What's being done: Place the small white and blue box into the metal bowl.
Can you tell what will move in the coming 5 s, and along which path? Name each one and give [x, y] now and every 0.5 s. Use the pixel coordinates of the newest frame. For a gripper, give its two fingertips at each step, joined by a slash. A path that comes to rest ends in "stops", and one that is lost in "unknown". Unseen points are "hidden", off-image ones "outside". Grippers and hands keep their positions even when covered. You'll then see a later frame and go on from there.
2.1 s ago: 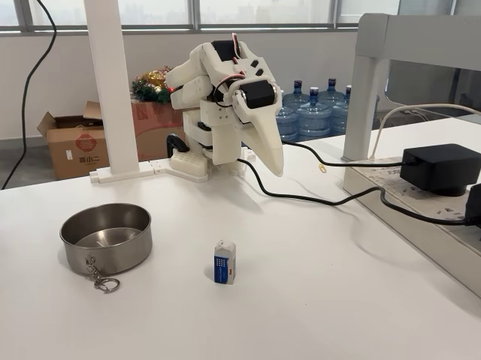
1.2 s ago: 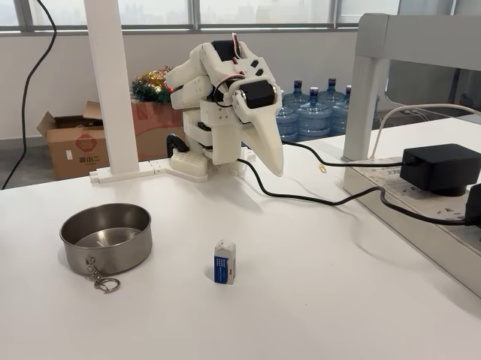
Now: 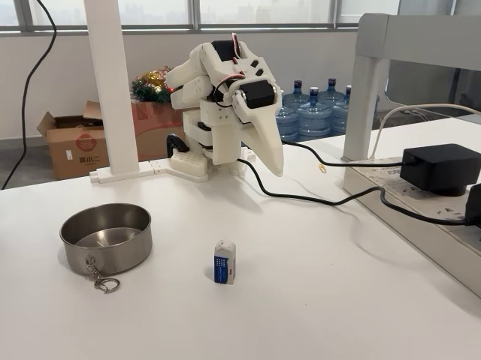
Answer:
gripper: [277, 171]/[277, 171] [277, 171]/[277, 171] [277, 171]/[277, 171] [277, 171]/[277, 171] [263, 163]/[263, 163] [263, 158]/[263, 158] [263, 158]/[263, 158] [252, 160]/[252, 160] [248, 169]/[248, 169] [252, 182]/[251, 182] [245, 200]/[244, 200]

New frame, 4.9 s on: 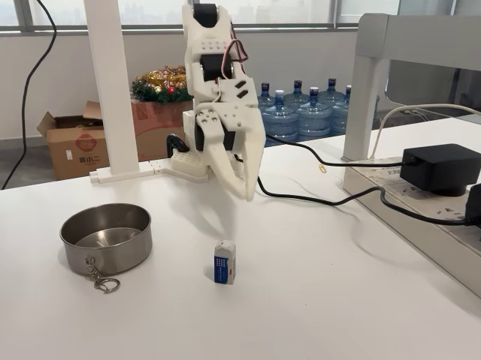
small white and blue box: [225, 263] [225, 263] [225, 263] [225, 263] [225, 263] [225, 263] [225, 263] [225, 263] [228, 263] [210, 246] [155, 213]
gripper: [245, 199]/[245, 199] [237, 202]/[237, 202] [224, 207]/[220, 207] [228, 226]/[206, 227] [243, 234]/[215, 238] [246, 240]/[211, 243] [248, 255]/[213, 259] [250, 255]/[214, 259] [247, 259]/[225, 262] [230, 249]/[213, 250] [168, 203]/[152, 203]

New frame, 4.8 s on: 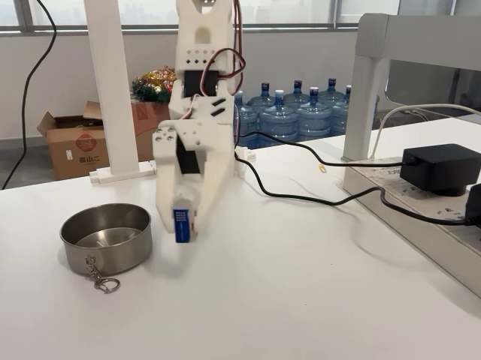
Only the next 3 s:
small white and blue box: [184, 221] [112, 200] [115, 216] [118, 233] [120, 247] stops
gripper: [201, 215]/[184, 216] [120, 194]/[107, 193] [110, 194]/[92, 191] [166, 172]/[165, 172] [297, 139]/[297, 138] [308, 149]/[308, 148] [281, 167]/[282, 167]

